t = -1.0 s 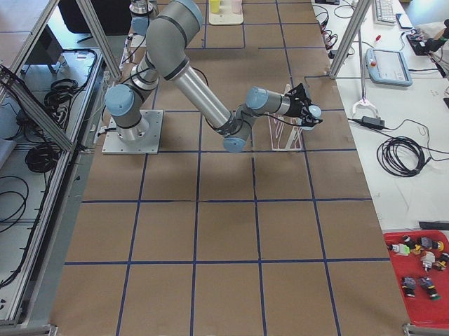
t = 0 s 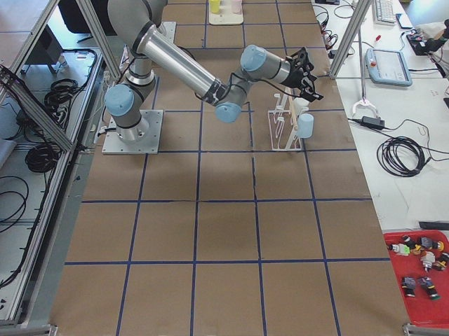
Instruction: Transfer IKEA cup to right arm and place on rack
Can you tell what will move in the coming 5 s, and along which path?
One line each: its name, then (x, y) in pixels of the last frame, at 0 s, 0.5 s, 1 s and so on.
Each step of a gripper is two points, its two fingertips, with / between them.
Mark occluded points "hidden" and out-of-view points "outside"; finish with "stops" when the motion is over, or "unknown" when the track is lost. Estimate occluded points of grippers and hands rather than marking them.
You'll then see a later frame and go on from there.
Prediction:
robot's right gripper: (318, 81)/(324, 98) (303, 71)/(307, 87) (283, 63)/(286, 79) (260, 57)/(261, 72) (242, 44)/(242, 59) stops

